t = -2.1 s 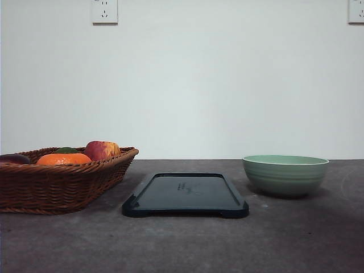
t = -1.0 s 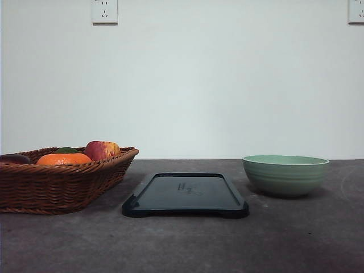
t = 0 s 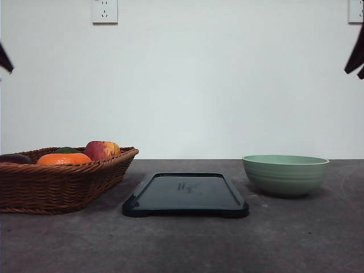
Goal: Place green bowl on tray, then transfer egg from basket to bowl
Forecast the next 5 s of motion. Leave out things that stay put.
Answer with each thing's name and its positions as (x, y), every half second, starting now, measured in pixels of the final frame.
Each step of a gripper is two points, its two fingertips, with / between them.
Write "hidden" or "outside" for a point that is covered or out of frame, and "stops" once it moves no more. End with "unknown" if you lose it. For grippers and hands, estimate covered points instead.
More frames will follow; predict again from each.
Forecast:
green bowl: (286, 175) (286, 175) (286, 175) (286, 175) (284, 160) (275, 123) (238, 133) (201, 150) (186, 171) stops
robot's right gripper: (341, 72)/(358, 79) (336, 67)/(357, 76) (322, 104)/(342, 110) (312, 157)/(331, 162) (317, 169)/(317, 169) (304, 118)/(304, 118) (237, 108)/(237, 108) (214, 149)/(214, 149) (215, 165)/(215, 165) (211, 157)/(225, 161) (223, 114)/(237, 117)

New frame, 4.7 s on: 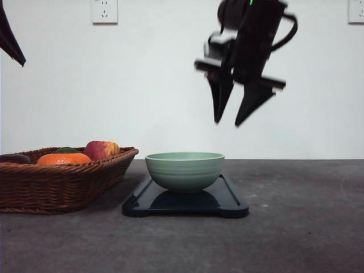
brown egg: hidden hidden hidden hidden hidden hidden hidden hidden (59, 148) (61, 106) (125, 57)
robot's left gripper: outside/(20, 66) outside/(20, 66) outside/(14, 73) (14, 92)/(41, 83) (55, 124)/(79, 119) (57, 154)/(80, 152) (56, 177)/(79, 175) (61, 177)/(75, 176) (61, 176)/(70, 175) (63, 111)/(72, 110) (126, 59)/(133, 55)
robot's right gripper: (216, 129)/(230, 132) (241, 110)/(256, 114) (311, 114)/(328, 117) (320, 109)/(338, 112) stops

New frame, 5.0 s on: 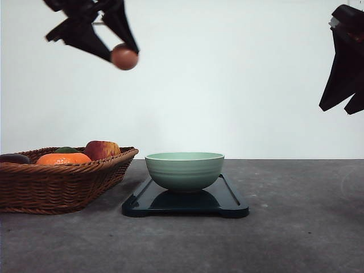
brown egg: (125, 57) (175, 75) (185, 113) (192, 145) (189, 158) (185, 165) hidden hidden hidden hidden hidden
robot's left gripper: (126, 59)/(133, 55) (176, 74)/(184, 69) (196, 110)/(204, 108) (197, 143)/(204, 142) (195, 156)/(202, 155) (188, 169)/(196, 169) (184, 170)/(199, 170) (169, 110)/(185, 106) (124, 97)/(142, 91) (38, 119)/(59, 112) outside
robot's right gripper: (320, 109)/(338, 113) (320, 109)/(338, 113) (320, 110)/(338, 113) (320, 110)/(338, 113) (322, 111)/(340, 115) (322, 111)/(340, 115) (325, 115)/(343, 118) (327, 118)/(346, 121) (327, 118)/(346, 121) (327, 117)/(345, 120) (317, 108)/(334, 111)

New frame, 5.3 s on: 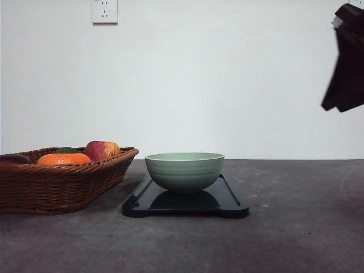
robot's right gripper: (325, 110)/(326, 110) (323, 111)/(324, 111) (323, 111)/(324, 111) (323, 111)/(324, 111) (323, 111)/(324, 111) (360, 90)/(361, 90) outside outside stops

